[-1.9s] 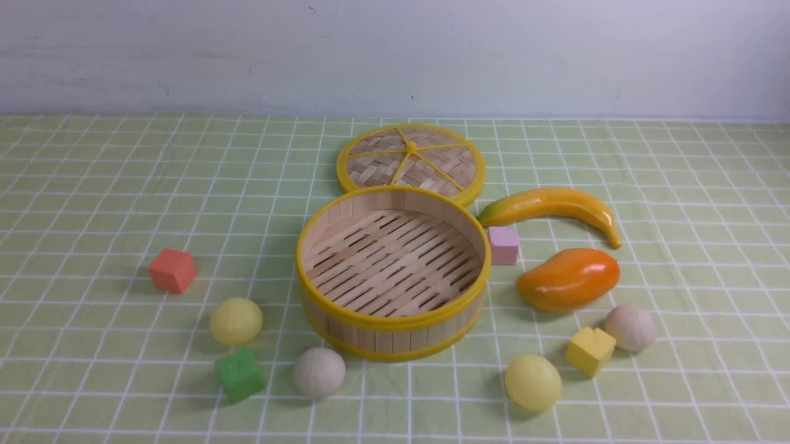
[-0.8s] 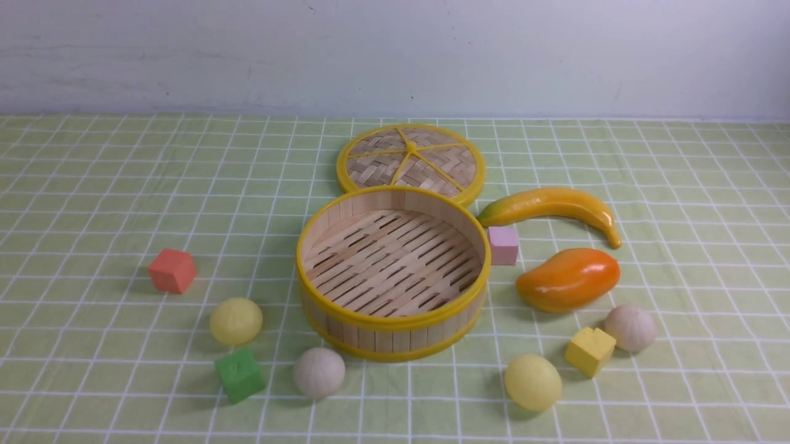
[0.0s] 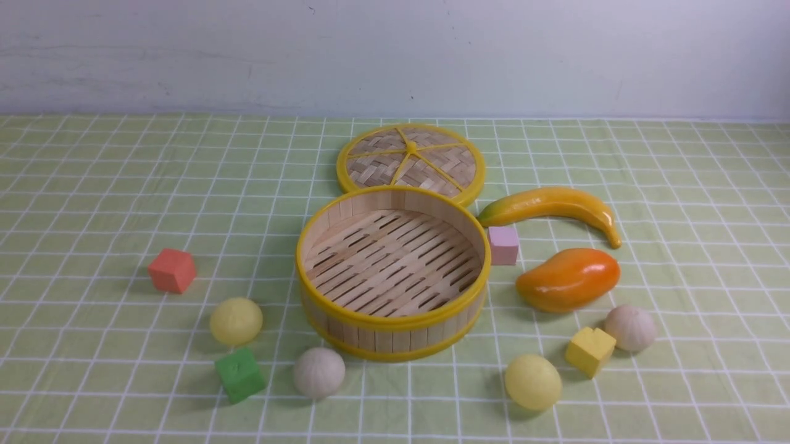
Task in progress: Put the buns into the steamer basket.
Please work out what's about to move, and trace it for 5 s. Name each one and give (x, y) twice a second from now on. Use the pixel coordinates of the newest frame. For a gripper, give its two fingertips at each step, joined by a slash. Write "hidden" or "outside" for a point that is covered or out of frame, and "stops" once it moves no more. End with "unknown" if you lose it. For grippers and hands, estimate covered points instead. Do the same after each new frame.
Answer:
white bun: (630, 327) (630, 327) (630, 327) (630, 327) (630, 327) (630, 327) (630, 327) (626, 308) (621, 277) (616, 245) (498, 245)
robot's right gripper: outside outside outside outside (721, 274)/(746, 283) (643, 269)/(668, 271) (628, 292)/(657, 289) (619, 320)/(640, 318) (635, 319)/(636, 319) (623, 236)/(624, 236) (447, 207)/(448, 207)

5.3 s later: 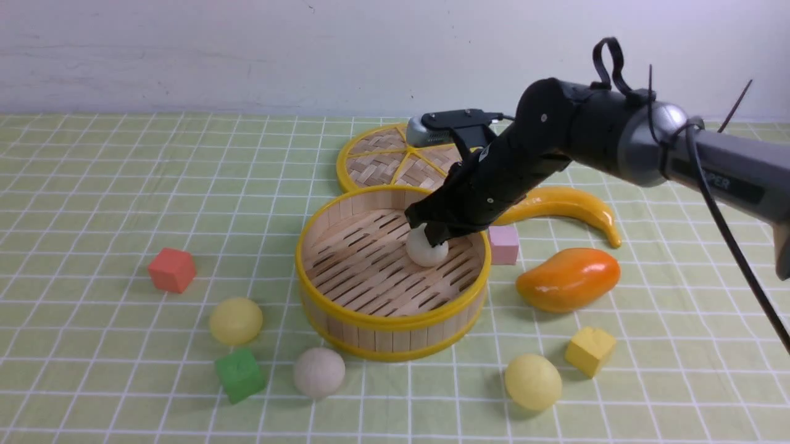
yellow bun: (532, 381) (532, 381) (532, 381) (532, 381) (532, 381) (534, 383) (502, 297) (463, 256) (438, 281) stops
robot's right gripper: (431, 236)/(433, 235) (423, 243)/(445, 237) (445, 223)/(486, 204) (539, 331)/(575, 294) (523, 369)/(550, 348) (536, 383)/(552, 371) (536, 324)/(537, 323) (443, 235)/(445, 235) (444, 279)/(448, 278) (434, 275)/(469, 261) (468, 200)/(508, 184)

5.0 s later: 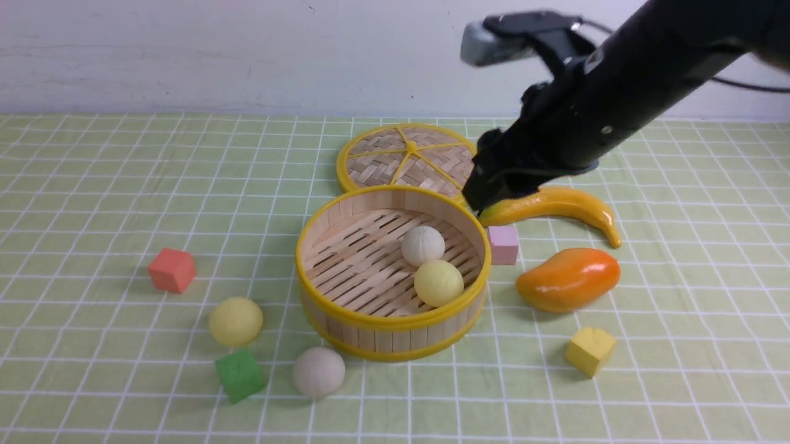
robot's right gripper: (468, 200)/(508, 184) (732, 149)/(755, 140) (786, 403)/(786, 403) outside outside outside outside stops

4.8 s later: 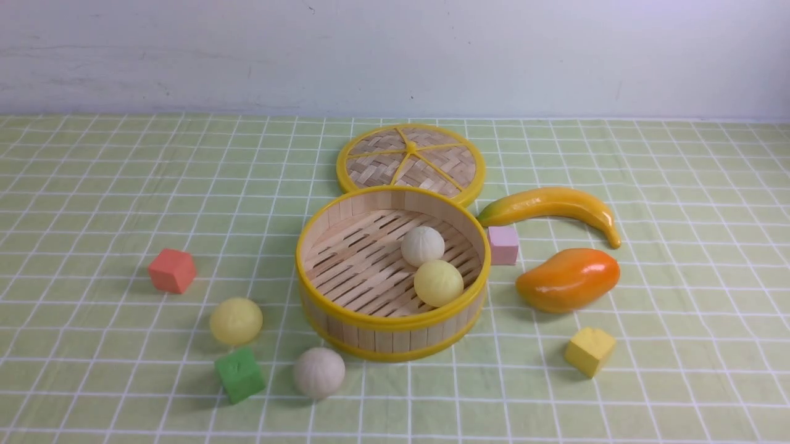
yellow bun: (236, 321) (236, 321) (236, 321) (236, 321) (236, 320) (236, 317) (232, 302) (279, 224) (344, 226) (346, 244) (346, 244)
robot's left gripper: outside (10, 288)/(40, 275) (122, 322)/(148, 307) (209, 283)/(235, 279) (214, 307)/(239, 304) (227, 315)/(239, 313) (219, 290)/(219, 290) (281, 198)/(281, 198) (342, 219)/(342, 219) (325, 229)/(354, 219) (257, 221)/(316, 213)

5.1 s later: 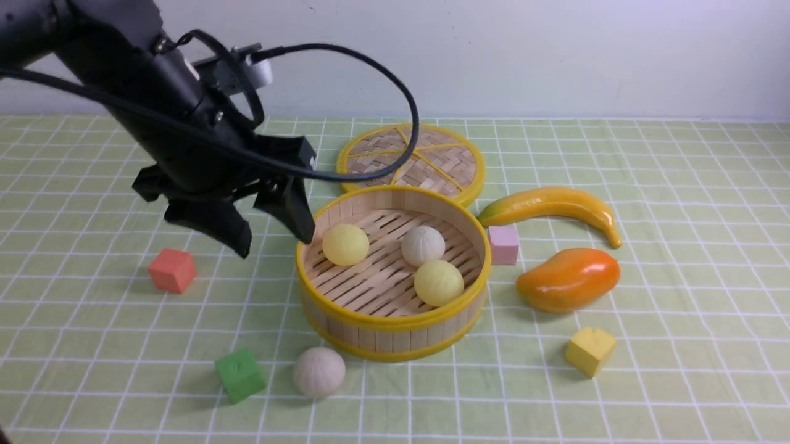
white bun: (318, 371) (318, 371) (318, 372) (323, 347) (352, 255) (363, 286) stops
robot's left gripper: (249, 242)/(305, 235) (285, 351)/(332, 359) (306, 363)/(336, 370) (309, 352)/(313, 353) (354, 232)/(358, 233) (353, 278)/(377, 281) (323, 257)/(381, 262) (230, 146)/(274, 145) outside outside outside

